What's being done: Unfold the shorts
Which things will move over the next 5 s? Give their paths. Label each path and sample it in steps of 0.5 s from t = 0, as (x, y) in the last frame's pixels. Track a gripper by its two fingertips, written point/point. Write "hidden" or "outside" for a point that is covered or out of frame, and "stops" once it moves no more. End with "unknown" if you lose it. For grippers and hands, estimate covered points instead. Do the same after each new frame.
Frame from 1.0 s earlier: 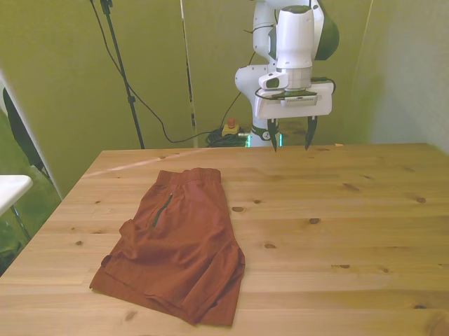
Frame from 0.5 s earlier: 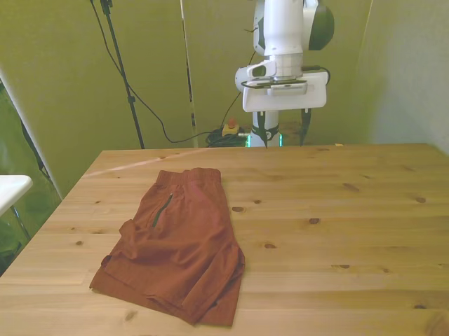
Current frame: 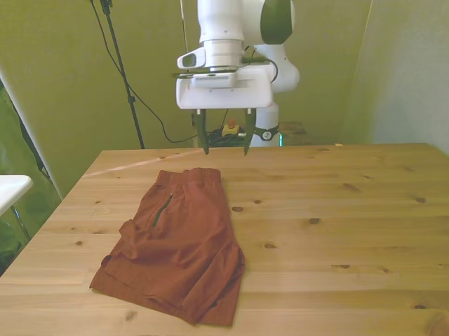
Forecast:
rust-red shorts: (180, 251) (180, 251) (180, 251) (180, 251) (180, 251) (180, 251) (180, 251) (180, 251) (182, 254) (197, 253) (243, 265)
gripper: (205, 153)/(239, 154) (154, 174)/(186, 180) (113, 205)/(133, 216) (120, 228)/(138, 241) (125, 238)/(143, 251) (132, 242)/(145, 252) (136, 246)/(143, 251) (133, 237)/(133, 237) (203, 218)/(203, 218) (278, 214)/(278, 214) (373, 218)/(373, 218)

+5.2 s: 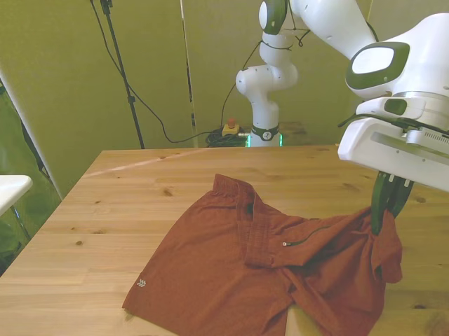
rust-red shorts: (262, 270) (263, 271) (263, 273) (264, 274) (264, 274) (264, 274) (264, 274) (264, 273) (265, 273) (278, 262) (281, 249)
gripper: (379, 227)/(379, 227) (400, 223)/(412, 226) (316, 200)/(346, 210) (256, 221)/(297, 221) (242, 248)/(280, 241) (243, 263)/(279, 254) (247, 266)/(280, 258) (260, 265)/(277, 260) (288, 252)/(290, 252) (341, 192)/(341, 192) (324, 170)/(324, 170)

